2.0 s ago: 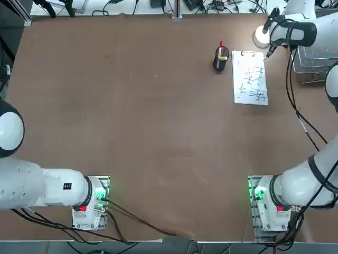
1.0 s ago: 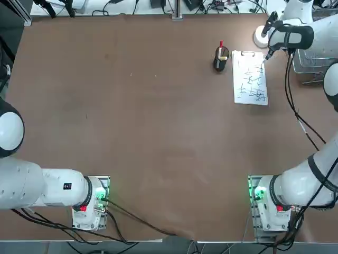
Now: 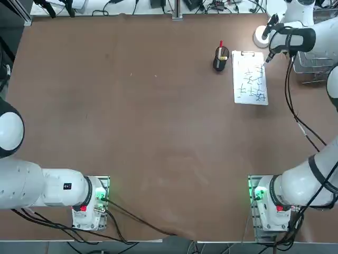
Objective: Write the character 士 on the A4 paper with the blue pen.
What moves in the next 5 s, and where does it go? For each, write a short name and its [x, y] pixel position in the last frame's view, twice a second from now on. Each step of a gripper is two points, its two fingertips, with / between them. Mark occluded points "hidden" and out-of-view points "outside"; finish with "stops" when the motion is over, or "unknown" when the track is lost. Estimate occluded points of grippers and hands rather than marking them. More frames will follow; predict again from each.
blue pen: [267, 61] [267, 62] [266, 64] [265, 65] [265, 65] [265, 65] [268, 57] [269, 43] [267, 29] [254, 23] [241, 23]
right gripper: [266, 61]/[268, 62] [265, 62]/[267, 64] [264, 64]/[266, 65] [264, 65]/[266, 66] [264, 65]/[266, 66] [264, 65]/[266, 66] [267, 57]/[269, 58] [268, 42]/[270, 44] [265, 28]/[268, 29] [252, 23]/[255, 24] [239, 22]/[242, 22]

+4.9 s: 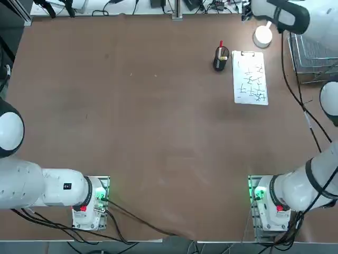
blue pen: [245, 20] [234, 29] [230, 34] [229, 42] [228, 47] [226, 52] [224, 53] stops
right gripper: [242, 20]/[246, 20] [233, 27]/[236, 28] [228, 33]/[232, 34] [227, 40]/[231, 41] [226, 45]/[230, 46] [224, 51]/[228, 52] [223, 52]/[227, 53] [225, 51]/[231, 52] [230, 40]/[240, 41] [237, 26]/[251, 27] outside

